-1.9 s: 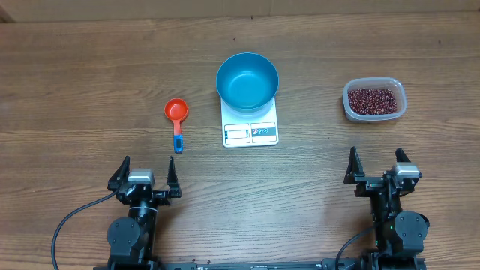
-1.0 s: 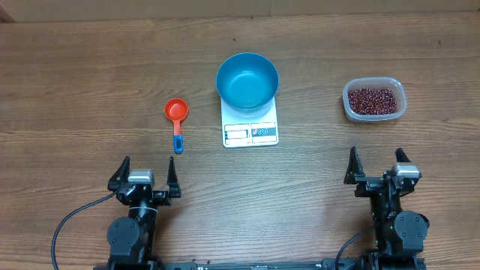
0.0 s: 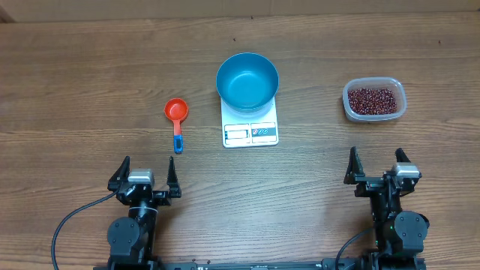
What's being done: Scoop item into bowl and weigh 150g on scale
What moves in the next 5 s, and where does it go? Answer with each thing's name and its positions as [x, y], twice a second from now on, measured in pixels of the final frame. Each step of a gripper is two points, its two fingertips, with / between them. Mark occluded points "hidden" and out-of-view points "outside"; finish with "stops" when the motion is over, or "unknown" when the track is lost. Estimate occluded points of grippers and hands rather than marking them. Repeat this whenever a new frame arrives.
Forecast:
robot's left gripper: [130, 157]/[171, 158] [130, 157]/[171, 158] [130, 157]/[171, 158] [130, 157]/[171, 158] [130, 157]/[171, 158] [130, 159]/[171, 160] [119, 158]/[164, 159] [116, 150]/[162, 152] [116, 126]/[163, 130] [123, 103]/[167, 107] [131, 92]/[170, 95]

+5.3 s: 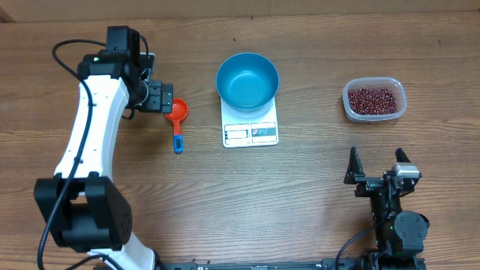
robot's left gripper: [131, 104]/[169, 105] [139, 113]/[174, 115] [144, 116]/[177, 117] [146, 112]/[178, 113] [146, 111]/[178, 113] [150, 111]/[174, 112] [152, 111]/[172, 112] [155, 111]/[170, 111] stops

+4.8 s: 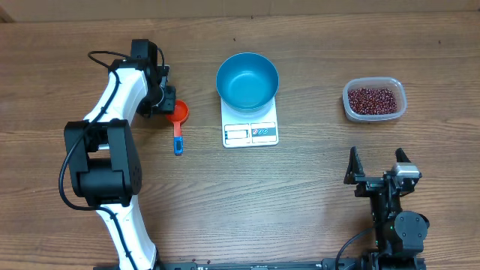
red measuring scoop with blue handle tip: [177, 123] [177, 123] [177, 123] [177, 123] [178, 121] [181, 117] [180, 117] [188, 112] [205, 113] [235, 124] [241, 127]
robot's left gripper: [158, 109]/[172, 109] [158, 107]/[174, 107] [160, 107]/[175, 107] [160, 110]/[176, 109] [167, 108]/[169, 108] [168, 109]/[168, 109] [164, 106]/[164, 106] [158, 98]/[158, 98] [186, 117]/[186, 117] [220, 131]/[220, 131] [219, 134]/[219, 134]

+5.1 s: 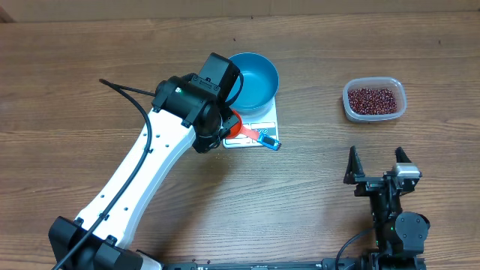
red measuring scoop with blue handle tip: [243, 128] [241, 131] [241, 131] [246, 123] [255, 117] [265, 112] [275, 106] [280, 107] [282, 109] [284, 111] [284, 113]
robot's left gripper: [218, 134]/[219, 134] [217, 136]/[217, 136] [217, 136]/[217, 136] [221, 127]/[222, 127] [231, 115]/[231, 115] [242, 110]/[243, 110] [254, 112]/[254, 112] [259, 116]/[259, 116] [261, 117]/[261, 117] [263, 120]/[263, 120] [263, 124]/[263, 124]
robot's right gripper: [350, 147]/[391, 147] [329, 155]/[363, 145] [340, 149]/[376, 140] [320, 120]/[347, 109] [309, 123]/[317, 111] [311, 113]/[317, 114] [297, 109]/[305, 114] [293, 111]/[301, 113] stops

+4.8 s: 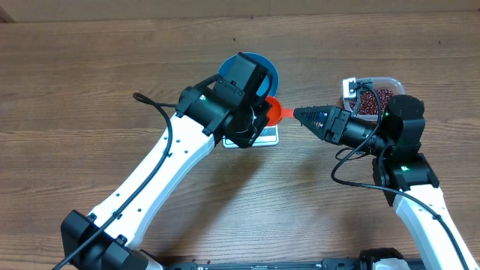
red measuring scoop with blue handle tip: [283, 113] [284, 113] [285, 111] [286, 112] [287, 112] [287, 113] [290, 117] [304, 127] [317, 131] [329, 132] [331, 131]
robot's left gripper: [262, 124]/[263, 123] [263, 124]/[264, 124] [265, 122]/[265, 122] [266, 124]/[267, 123] [267, 123]/[267, 123] [257, 140]/[277, 107] [254, 145]/[276, 109] [251, 145]/[276, 112] [234, 142]/[266, 116] [245, 125]/[246, 125] [248, 121]/[248, 121]
robot's right gripper: [296, 110]/[299, 112] [296, 110]/[299, 112] [296, 110]/[299, 112] [296, 111]/[299, 111] [297, 111]/[298, 111] [298, 110]/[298, 110] [300, 115]/[300, 115] [309, 121]/[309, 121] [328, 128]/[328, 128] [335, 131]/[335, 131] [335, 131]/[335, 131]

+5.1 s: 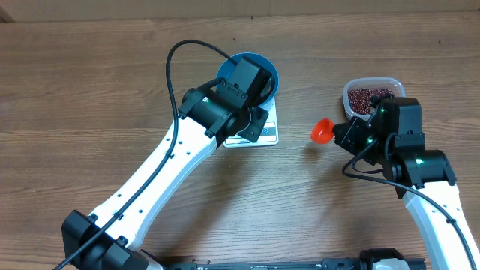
robot's left gripper: [249, 118]/[250, 118] [250, 127]/[251, 127] [252, 128]/[253, 128] [258, 128]/[258, 128] [258, 132]/[258, 132] stops

